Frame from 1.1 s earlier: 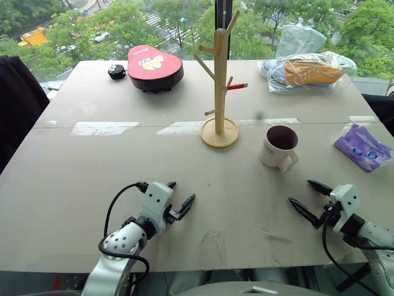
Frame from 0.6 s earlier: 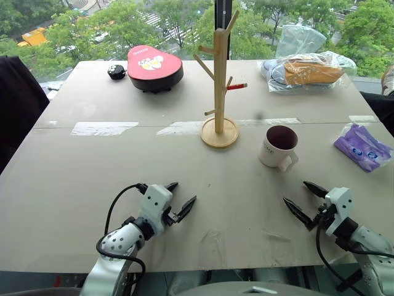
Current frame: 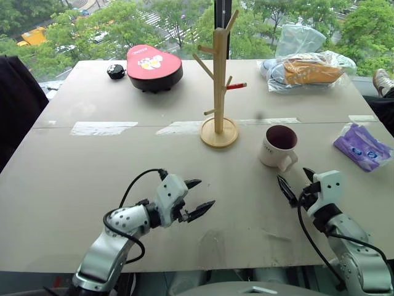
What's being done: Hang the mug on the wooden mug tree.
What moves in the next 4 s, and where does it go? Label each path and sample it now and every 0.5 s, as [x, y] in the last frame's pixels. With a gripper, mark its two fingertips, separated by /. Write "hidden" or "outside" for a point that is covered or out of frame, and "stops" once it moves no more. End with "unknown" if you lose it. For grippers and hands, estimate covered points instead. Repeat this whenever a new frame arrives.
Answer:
pale pink mug: [279, 147] [276, 147] [275, 150] [265, 145] [254, 131] [244, 114] [238, 104] [235, 107] [232, 110]
left gripper: [202, 181]/[215, 200] [217, 167]/[229, 192] [219, 161]/[232, 186] [214, 141]/[232, 162] [204, 122]/[227, 138] [193, 110]/[220, 123] [184, 116]/[211, 125] [187, 152]/[210, 161] [187, 177]/[207, 186]
right gripper: [303, 168]/[277, 175] [309, 162]/[282, 165] [300, 156]/[288, 157] [287, 137]/[284, 139] [274, 113]/[272, 116] [260, 91]/[259, 96] [256, 83]/[254, 89] [278, 109]/[268, 124] [292, 148]/[276, 166]

